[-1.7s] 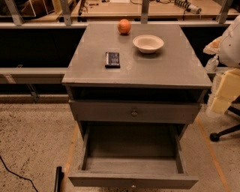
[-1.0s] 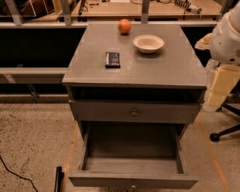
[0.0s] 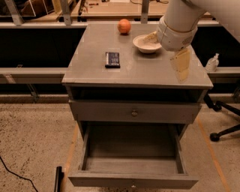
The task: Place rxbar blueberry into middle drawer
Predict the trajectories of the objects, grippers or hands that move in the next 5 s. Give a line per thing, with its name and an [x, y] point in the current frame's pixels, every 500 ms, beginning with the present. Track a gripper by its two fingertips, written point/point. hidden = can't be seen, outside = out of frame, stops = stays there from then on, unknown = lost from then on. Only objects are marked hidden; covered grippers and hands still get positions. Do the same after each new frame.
robot gripper with yellow fingers: [143, 40]/[182, 81] [135, 43]/[178, 76] [126, 45]/[173, 71] [119, 47]/[168, 67] [112, 49]/[160, 64] [106, 50]/[153, 61] [101, 51]/[146, 59] [97, 53]/[140, 58] [96, 56]/[135, 60] [98, 60]/[132, 60] [105, 61]/[128, 59]

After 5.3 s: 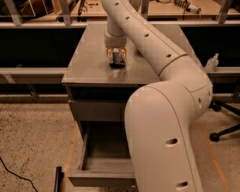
dark blue RXBAR snack bar: [117, 60] [117, 60] [118, 58] [120, 56] [124, 55] [124, 72] [125, 94] [124, 116] [124, 123] [135, 128] [151, 135]
robot gripper with yellow fingers: [110, 59]/[125, 59] [109, 60]/[124, 59] [111, 56]/[126, 58] [114, 52]/[130, 57] [118, 51]/[135, 59] [120, 64]/[134, 79] [122, 85]/[131, 104] [122, 108]/[129, 126] [122, 116]/[127, 133] [133, 121]/[137, 139] [150, 129]/[150, 146]

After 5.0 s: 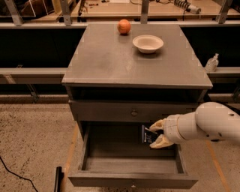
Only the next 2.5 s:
dark blue RXBAR snack bar: [151, 135] [156, 141] [157, 145] [153, 150] [150, 155] [149, 155]
robot gripper with yellow fingers: [150, 129]/[150, 146] [156, 135]/[156, 150] [156, 139]/[157, 154] [154, 140]/[154, 155] [156, 137]/[156, 161] [159, 133]/[158, 164]

